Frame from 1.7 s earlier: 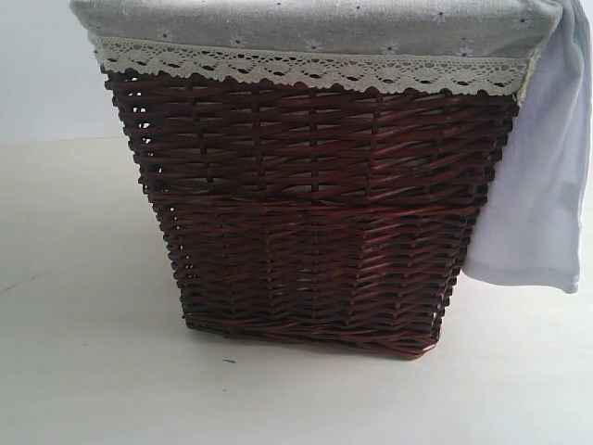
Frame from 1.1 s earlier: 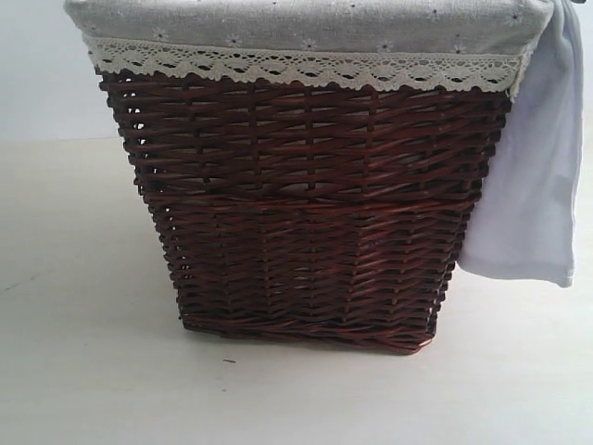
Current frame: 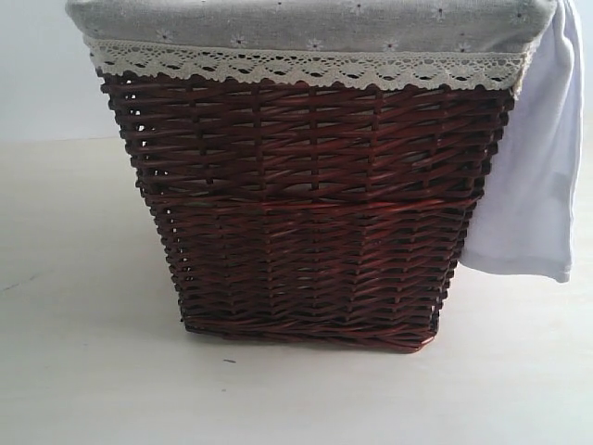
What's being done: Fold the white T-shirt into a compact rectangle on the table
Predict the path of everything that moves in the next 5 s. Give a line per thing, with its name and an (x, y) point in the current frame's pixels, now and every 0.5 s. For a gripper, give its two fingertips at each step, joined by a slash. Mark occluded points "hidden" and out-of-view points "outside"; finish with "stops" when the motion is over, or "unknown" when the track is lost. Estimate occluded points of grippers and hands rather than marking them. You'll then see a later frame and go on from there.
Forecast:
brown wicker basket: (310, 159) (310, 159) (322, 131) (318, 123) (318, 123) (314, 125) (313, 124) (318, 125) (325, 129) stops
white T-shirt with red lettering: (532, 159) (532, 159) (519, 93) (498, 104) (498, 104) (492, 104) (503, 83) (541, 37) hidden hidden (548, 13)
robot's right gripper: outside outside (323, 184)/(324, 183) outside (497, 83)/(555, 64) (462, 95)/(509, 82) (482, 79)/(484, 78) outside outside stops

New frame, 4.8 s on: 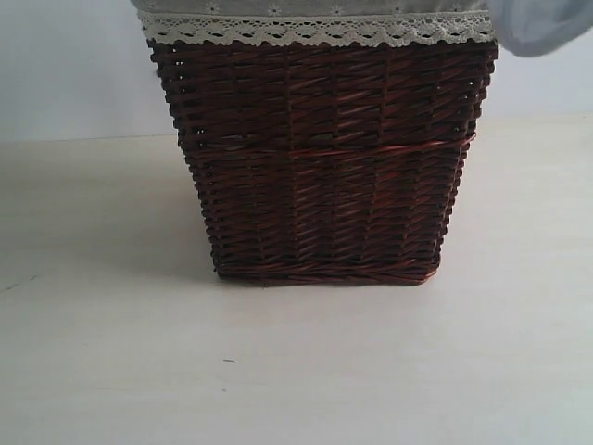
white T-shirt with red lettering: (539, 14) (560, 12) (569, 86) (534, 369) (495, 293) (463, 232) (463, 229) (463, 227) (465, 226) (468, 224) (391, 189)
robot's left gripper: outside outside outside outside outside outside outside (265, 301)/(307, 361) (412, 272)/(479, 344) (406, 335)/(407, 337) (280, 105)/(282, 106)

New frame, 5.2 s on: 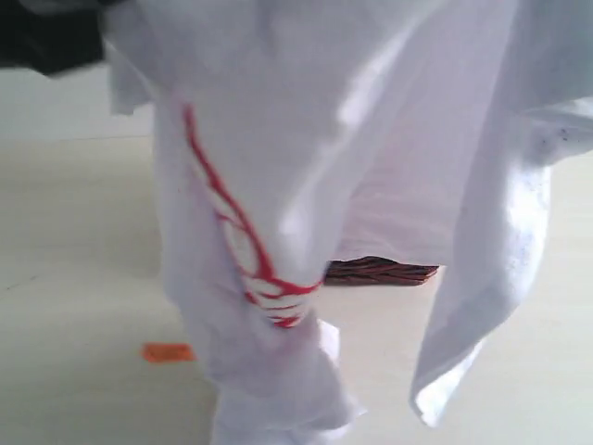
brown wicker basket: (325, 130) hidden hidden (325, 128) (324, 121) (324, 114) (322, 106) (317, 95) (314, 90) stops
white T-shirt with red lettering: (338, 167) (287, 190) (274, 264) (262, 324) (249, 332) (237, 339) (227, 345) (227, 345) (227, 345) (227, 345) (238, 337)
robot's left gripper: outside outside (4, 86)/(7, 87) (49, 163)/(100, 184) (6, 74)/(55, 86) (51, 86)/(106, 102) (69, 163)/(118, 181) (79, 198)/(126, 216) (93, 249)/(136, 270) (93, 256)/(136, 277) (93, 256)/(136, 277)
robot's right gripper: outside outside (479, 169)/(481, 168) (441, 192)/(479, 183) (445, 96)/(468, 94) (357, 162)/(358, 161) (343, 126)/(343, 126) (351, 110)/(352, 110) (303, 284)/(314, 263) (336, 356)/(349, 325) (358, 318)/(366, 302)

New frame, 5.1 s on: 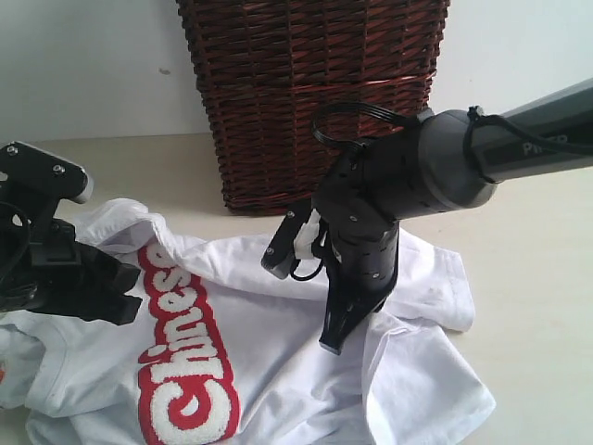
white T-shirt with red lettering: (241, 336) (241, 330) (234, 335) (221, 348) (215, 350) (217, 352) (225, 358) (249, 370) (255, 373) (259, 376) (268, 381)
robot's left gripper: (93, 256)/(136, 277) (175, 302)/(206, 334) (172, 443)/outside outside (200, 315)/(200, 316) (285, 308)/(319, 321) (336, 378)/(338, 380) outside outside outside outside
robot's right gripper: (362, 310)/(364, 305) (353, 244)/(354, 242) (376, 172)/(377, 170) (401, 153)/(418, 127) (428, 253)/(428, 252) (416, 274)/(416, 274) (420, 269)/(420, 269) (435, 267)/(435, 266) (447, 261)/(447, 261) (476, 353)/(476, 353) (467, 326)/(467, 326)

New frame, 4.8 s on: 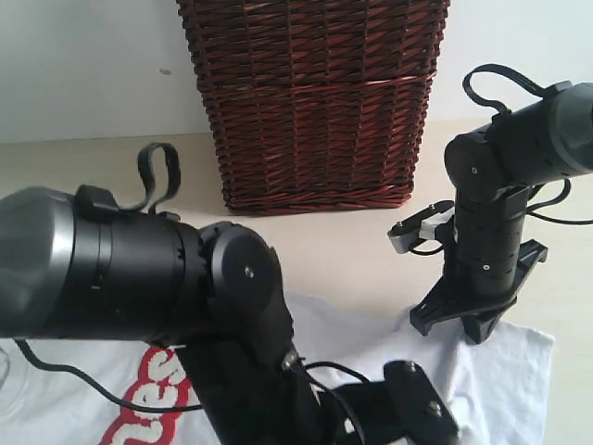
white T-shirt with red lettering: (264, 382) (273, 380) (278, 378) (278, 378) (278, 366) (278, 363) (278, 363) (274, 364) (269, 365) stops
robot's left gripper: outside outside (192, 302)/(193, 303) (193, 310)/(204, 317) (219, 234)/(224, 237) (151, 174)/(183, 188) (132, 260)/(144, 266) (77, 343)/(78, 343) (87, 259)/(93, 261) (99, 259)/(127, 270) (109, 213)/(145, 224)
robot's right gripper: (475, 345)/(476, 345) (457, 307)/(457, 307) (462, 301)/(462, 301) (461, 298)/(461, 297) (461, 297)/(461, 297) stops

